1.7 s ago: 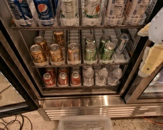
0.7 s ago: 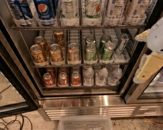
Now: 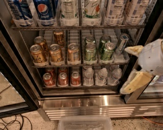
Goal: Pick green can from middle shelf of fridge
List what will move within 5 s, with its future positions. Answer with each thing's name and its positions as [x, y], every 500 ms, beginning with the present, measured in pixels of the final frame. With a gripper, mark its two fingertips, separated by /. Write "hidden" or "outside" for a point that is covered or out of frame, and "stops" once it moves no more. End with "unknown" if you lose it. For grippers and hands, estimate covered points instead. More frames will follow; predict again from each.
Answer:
robot gripper: [121, 92]/[125, 49] [112, 93]/[119, 52] [105, 89]/[115, 49] [103, 89]/[116, 50] [96, 91]/[114, 54] [88, 92]/[111, 59] [83, 91]/[110, 61] [82, 88]/[109, 63] [81, 81]/[103, 62] [81, 75]/[99, 61] [80, 72]/[99, 60]

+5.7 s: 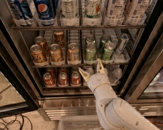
green soda can: [91, 53] [91, 53] [91, 53] [91, 53] [91, 53] [91, 53] [90, 53] [91, 54] [92, 55] [98, 54] [101, 53]
green soda can: [108, 52] [108, 52] [108, 52] [108, 52] [108, 52] [108, 52] [108, 52] [108, 52] [109, 52] [111, 51] [113, 51]
robot gripper: [79, 68]/[99, 59] [79, 65]/[98, 57] [80, 62]/[97, 54] [81, 59]/[97, 53] [81, 56]/[98, 51] [81, 54]/[98, 49] [81, 53]/[98, 48] [83, 54]/[98, 49] [84, 55]/[99, 50] [89, 55]/[105, 48] [92, 55]/[109, 48]

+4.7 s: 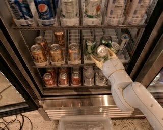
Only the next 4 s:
green soda can: [100, 53] [102, 53] [101, 53] [98, 53] [96, 53] [98, 58] [96, 67] [106, 60] [111, 56]
green soda can: [90, 46] [91, 47] [91, 47] [90, 47] [90, 47] [91, 49] [91, 52] stops
green soda can: [112, 51] [113, 51] [112, 51] [110, 52] [108, 52] stops
robot gripper: [91, 55]/[107, 48] [93, 55]/[109, 48] [92, 55]/[108, 48] [89, 55]/[105, 47] [87, 56]/[103, 47] [90, 61]/[104, 53] [88, 70]/[102, 62] [96, 66]/[112, 54] [99, 65]/[116, 48]

